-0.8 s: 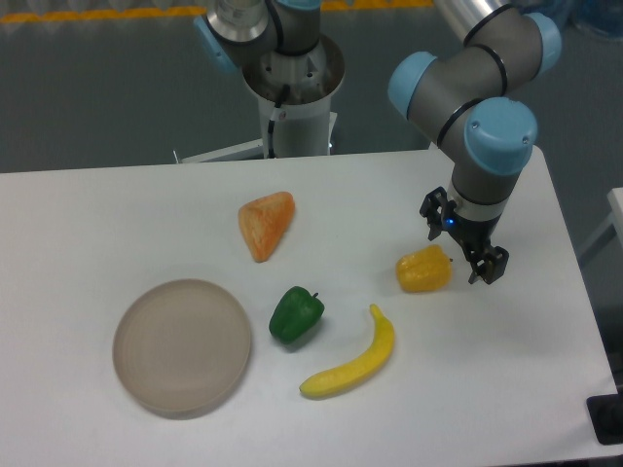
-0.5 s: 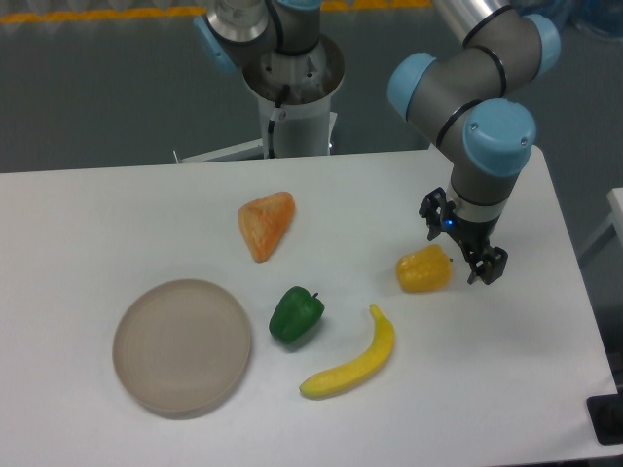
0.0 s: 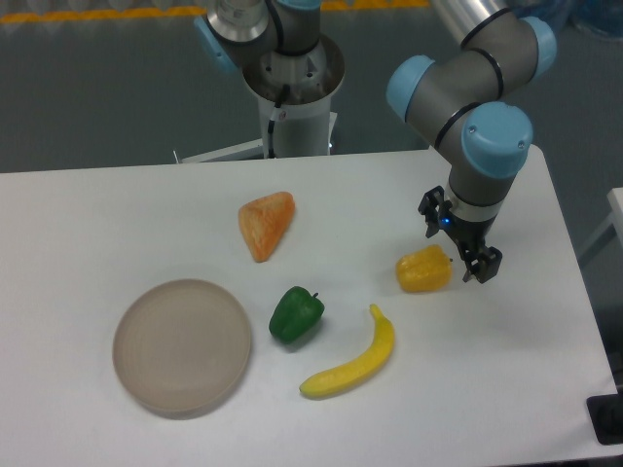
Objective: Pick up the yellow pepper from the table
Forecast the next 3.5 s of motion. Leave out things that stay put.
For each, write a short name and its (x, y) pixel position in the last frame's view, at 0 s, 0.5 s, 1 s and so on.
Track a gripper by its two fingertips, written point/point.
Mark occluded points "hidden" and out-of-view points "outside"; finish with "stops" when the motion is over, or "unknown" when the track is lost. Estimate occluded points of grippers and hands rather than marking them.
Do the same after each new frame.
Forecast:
yellow bell pepper: (423, 270) (423, 270) (423, 270) (423, 270) (423, 270) (424, 271) (434, 264) (448, 248)
gripper: (469, 275)/(434, 234) (463, 289)/(434, 248) (455, 291)/(430, 250) (457, 286)/(431, 244) (449, 285)/(423, 244) (436, 285)/(423, 263) (453, 262)/(441, 245) (464, 258)/(448, 242)

